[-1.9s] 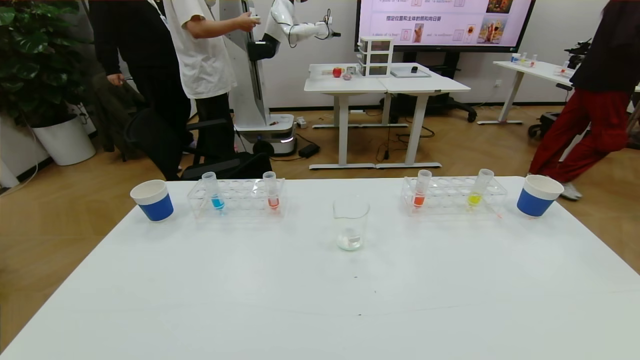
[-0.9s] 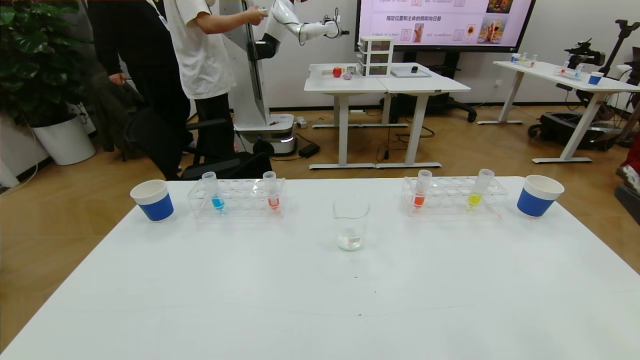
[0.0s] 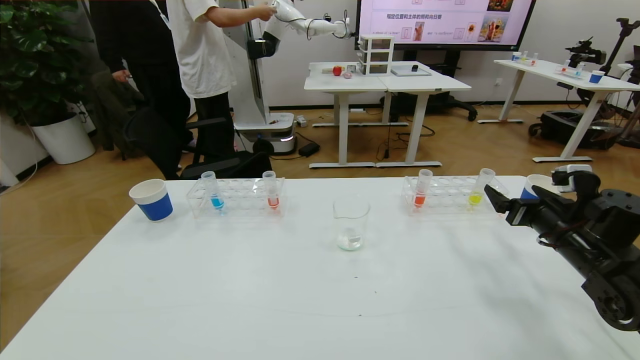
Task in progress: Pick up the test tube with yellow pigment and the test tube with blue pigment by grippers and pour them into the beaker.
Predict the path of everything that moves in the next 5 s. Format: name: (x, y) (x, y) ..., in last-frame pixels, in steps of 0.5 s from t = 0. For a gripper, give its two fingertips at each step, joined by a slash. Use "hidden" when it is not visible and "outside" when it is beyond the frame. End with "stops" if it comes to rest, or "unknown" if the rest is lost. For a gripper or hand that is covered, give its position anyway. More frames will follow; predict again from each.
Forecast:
test tube with yellow pigment: (479, 190) (479, 190) (479, 190) (479, 190) (481, 186) (485, 175) (474, 159) (436, 146) (399, 133) (378, 145) (357, 157)
right gripper: (486, 186)/(533, 186) (477, 182)/(522, 182) (468, 178)/(510, 177) (461, 174)/(500, 173) (472, 171)/(496, 172) (481, 161)/(497, 162) (468, 145)/(485, 145) (429, 132)/(446, 131) (390, 119)/(407, 116) (367, 138)/(381, 129) (344, 157)/(355, 143)

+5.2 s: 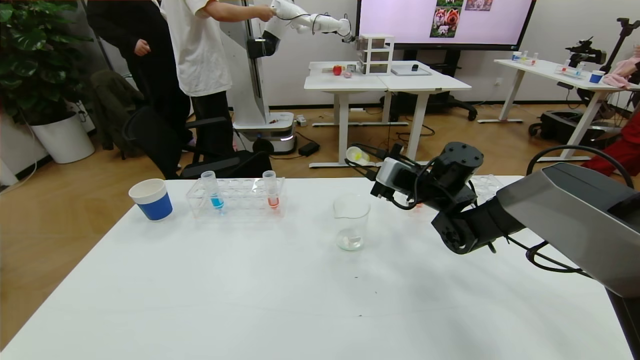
test tube with yellow pigment: (357, 157) (356, 162) (357, 167) (359, 170) (361, 169) (363, 167) (363, 170) (362, 169) (363, 164) (365, 157) (373, 140)
right gripper: (345, 159)/(354, 144) (346, 169)/(351, 152) (346, 177)/(350, 160) (348, 181)/(352, 164) (351, 181)/(354, 165) (353, 179)/(356, 163) (352, 183)/(355, 168) (352, 183)/(354, 169) (353, 178)/(354, 166) (354, 170)/(355, 158) (360, 149)/(367, 134)

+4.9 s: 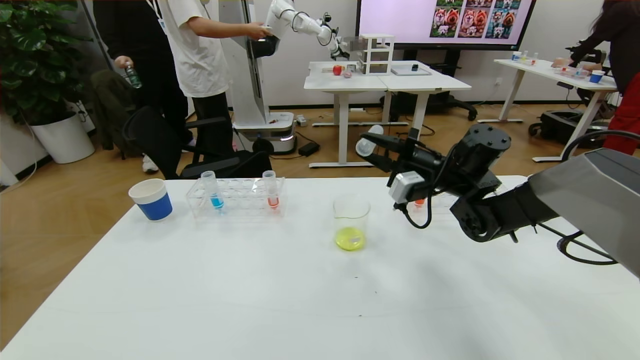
test tube with yellow pigment: (370, 140) (395, 141) (415, 165) (460, 173) (524, 161) (557, 154) (555, 156) (549, 167) (541, 177) (537, 184) (536, 188)
right gripper: (357, 151)/(362, 135) (382, 138)/(396, 125) (403, 153)/(421, 145) (451, 156)/(468, 151) (517, 142)/(532, 139) (551, 135)/(566, 133) (550, 138)/(564, 136) (544, 148)/(558, 147) (536, 158)/(551, 158) (523, 159)/(543, 158) (497, 144)/(529, 141)

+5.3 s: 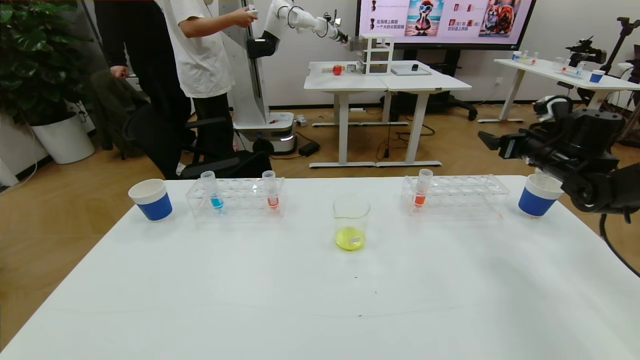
right gripper: (479, 134)/(520, 130) (445, 102)/(492, 96) outside outside outside outside outside outside outside outside outside

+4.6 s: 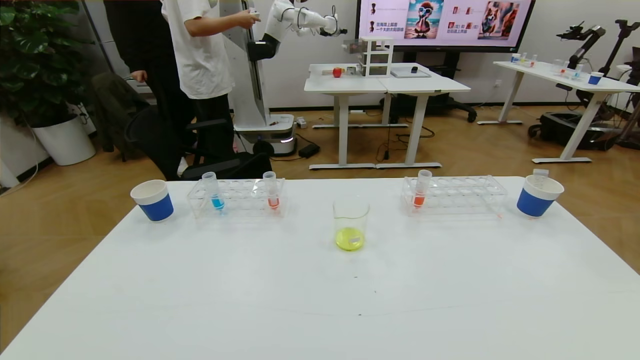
test tube with blue pigment: (214, 192) (214, 192) (214, 192) (214, 192) (214, 192) (214, 192) (214, 192) (212, 191) (209, 183) (213, 162) (244, 138)
left gripper: outside outside (107, 177)/(170, 181) (146, 191)/(199, 193) (175, 194)/(220, 194) (184, 184)/(225, 183) (188, 181)/(227, 181) (202, 181)/(217, 180) (199, 173)/(215, 172) (204, 151)/(219, 151) (237, 124)/(251, 127)

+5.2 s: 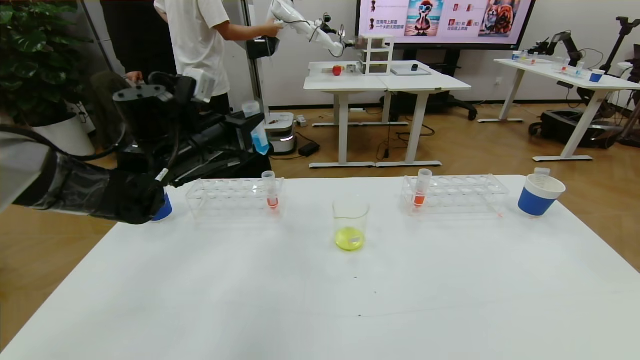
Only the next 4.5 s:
test tube with blue pigment: (256, 128) (302, 135) (321, 144) (333, 155) (342, 163) (345, 168) (343, 170) (342, 173) stops
left gripper: (250, 113)/(264, 117) (300, 118)/(312, 128) (320, 130)/(331, 143) (333, 143)/(343, 159) (346, 153)/(351, 171) (351, 159)/(353, 177) (351, 164)/(351, 181) (351, 169)/(350, 185) stops

